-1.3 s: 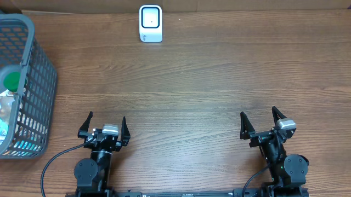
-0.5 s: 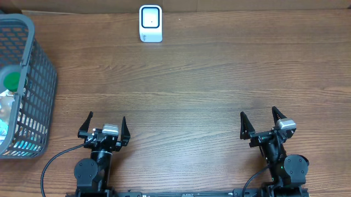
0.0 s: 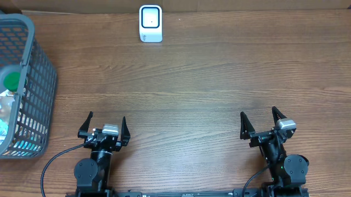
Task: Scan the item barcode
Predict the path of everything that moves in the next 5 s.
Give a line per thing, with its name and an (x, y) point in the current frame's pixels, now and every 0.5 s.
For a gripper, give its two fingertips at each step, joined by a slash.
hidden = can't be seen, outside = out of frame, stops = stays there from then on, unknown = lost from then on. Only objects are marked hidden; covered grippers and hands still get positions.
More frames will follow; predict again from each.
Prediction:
robot's left gripper: (92, 113)/(123, 118) (92, 113)/(123, 118) (92, 113)/(123, 118) (94, 113)/(124, 118) (91, 105)/(123, 110) (83, 76)/(118, 82) (91, 58)/(123, 60) (1, 40)/(35, 20) outside outside/(16, 72) (3, 92)/(26, 76)

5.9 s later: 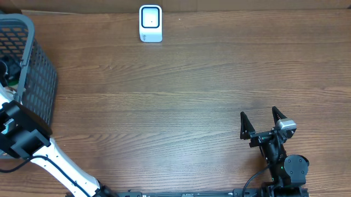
green-lidded jar: (14, 80) (12, 76) hidden hidden (22, 83) (23, 83) (25, 83) (16, 78) (4, 59) (65, 59) (126, 59)
robot's left gripper: (7, 83)/(23, 72) (6, 80)/(22, 69) (13, 91)/(33, 78) (16, 85)/(37, 74) (14, 82)/(35, 70) (15, 81)/(37, 69) (17, 79)/(34, 70) (7, 75)/(23, 66) outside (9, 36)/(31, 25) (115, 47)/(135, 45)

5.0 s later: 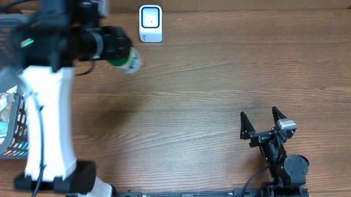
green-lidded jar: (126, 59) (168, 78) (182, 84) (192, 86) stops
robot's left gripper: (115, 47)/(135, 45) (163, 66)/(179, 67) (184, 78)/(199, 83) (189, 74)/(203, 78) (183, 80)/(206, 85) (161, 42)/(190, 45) (13, 56)/(45, 37) outside outside/(4, 79) (1, 120)/(20, 104) (11, 126)/(31, 110)

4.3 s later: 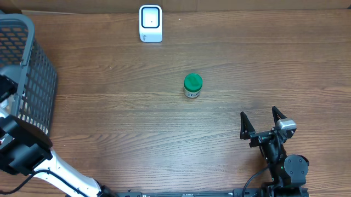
beige and brown snack pouch: (16, 111) (16, 111) (16, 111) (16, 111) (14, 110) (4, 83) (27, 42) (106, 57) (141, 82) (151, 95) (151, 95)
robot's left gripper: outside/(16, 98) (9, 125)/(28, 109) (16, 128)/(34, 113) (20, 125)/(29, 119) (21, 123)/(21, 122) outside (8, 34)/(8, 33) (113, 60)/(113, 60) (141, 82)/(141, 82) (147, 92)/(166, 85) (130, 57)/(152, 50)

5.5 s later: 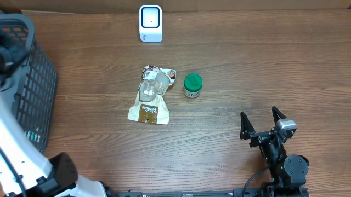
small teal tissue pack: (29, 139) (29, 139) (29, 139) (29, 139) (30, 139) (31, 140) hidden (65, 57) (119, 80) (124, 88) (129, 90)
robot's left gripper: (7, 70)/(21, 53) outside (10, 127)/(19, 111) (23, 143)/(30, 128) (29, 138)/(30, 137) (8, 124)/(9, 123) outside (81, 41)/(81, 40) (118, 72)/(118, 72) (125, 83)/(125, 83) (127, 86)/(131, 87)

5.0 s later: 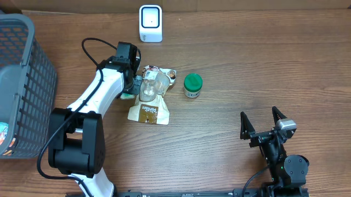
robot's left gripper: (127, 86)/(131, 87) (121, 88)/(136, 92) (98, 47)/(117, 47) (1, 58)/(20, 45) outside outside outside/(7, 125) outside/(14, 128) outside/(14, 129) (7, 140)/(15, 134) (12, 146)/(25, 137)

